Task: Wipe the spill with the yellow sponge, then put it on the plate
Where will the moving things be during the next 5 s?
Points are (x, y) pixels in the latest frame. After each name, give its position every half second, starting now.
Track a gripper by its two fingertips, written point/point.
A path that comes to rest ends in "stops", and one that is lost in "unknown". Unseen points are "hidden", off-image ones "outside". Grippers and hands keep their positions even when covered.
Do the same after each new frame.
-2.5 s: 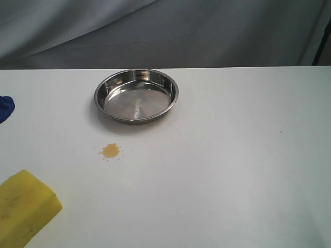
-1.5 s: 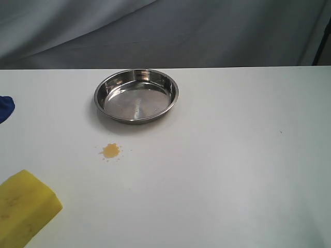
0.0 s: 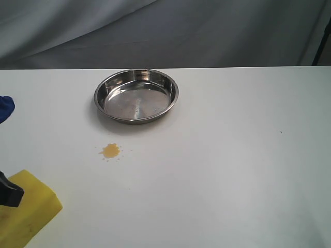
robot's left gripper: (17, 190)/(17, 190) (22, 185)/(22, 185) (9, 188)/(13, 191) outside/(24, 195) outside/(26, 188) outside/(27, 199) outside/(28, 200) outside/(27, 208) outside/(24, 212) outside/(24, 210) outside/(30, 221)

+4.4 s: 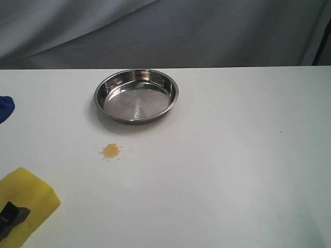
yellow sponge: (22, 206) (22, 205) (23, 205) (25, 197) (26, 191) (25, 192) (36, 159) (51, 110) (74, 110) (86, 96) (109, 125)
robot's left gripper: outside/(24, 210) outside/(29, 215) outside/(35, 220) (15, 180)/(27, 186) outside/(7, 216) (11, 191)/(21, 197) (30, 161)/(41, 163) (48, 109)/(58, 112) (77, 112)/(84, 113) (86, 96)/(94, 99) (106, 123)/(113, 128)

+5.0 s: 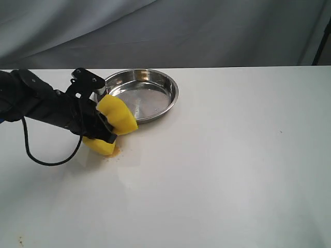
yellow sponge: (109, 125) (103, 130) (102, 132) (98, 137) (102, 141) (120, 155) (130, 172) (141, 188) (132, 183) (96, 144) (87, 155)
robot's left gripper: (106, 123)/(113, 128) (98, 129)/(104, 135) (97, 135)/(102, 140) (92, 143)/(96, 149) (101, 151)/(104, 157) (119, 166)/(121, 173) (126, 175)/(128, 183) (140, 196)/(142, 204) (146, 201)/(147, 211) (100, 138)/(104, 145) (84, 166)/(88, 171)

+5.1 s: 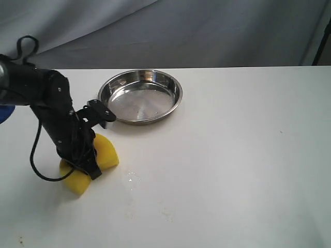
yellow sponge: (88, 163) (142, 200) (164, 216) (187, 229) (175, 220) (154, 206) (103, 187) (52, 168) (67, 167) (133, 196) (176, 219)
robot's left gripper: (89, 170)/(93, 176) (140, 211)/(141, 220) (158, 231)/(159, 241) (188, 232)/(191, 244) outside (151, 214)/(156, 219) (81, 176)/(87, 177) (23, 157)/(30, 160) (58, 168)/(64, 170) (132, 205)/(137, 209) (174, 240)/(179, 244)

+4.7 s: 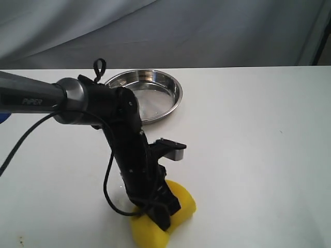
yellow sponge: (161, 213) (185, 218) (202, 212) (199, 227) (163, 207) (127, 187) (93, 169) (65, 160) (37, 151) (39, 115) (40, 93)
robot's left gripper: (160, 228)/(165, 232) (183, 230)/(188, 235) (207, 223)/(211, 227) (201, 244)/(206, 245) (167, 209)/(171, 208) (125, 186)/(130, 185) (88, 178)/(93, 175) (57, 172)/(64, 170) (29, 150)/(36, 150) (38, 104)/(45, 104) (55, 99)/(61, 100)

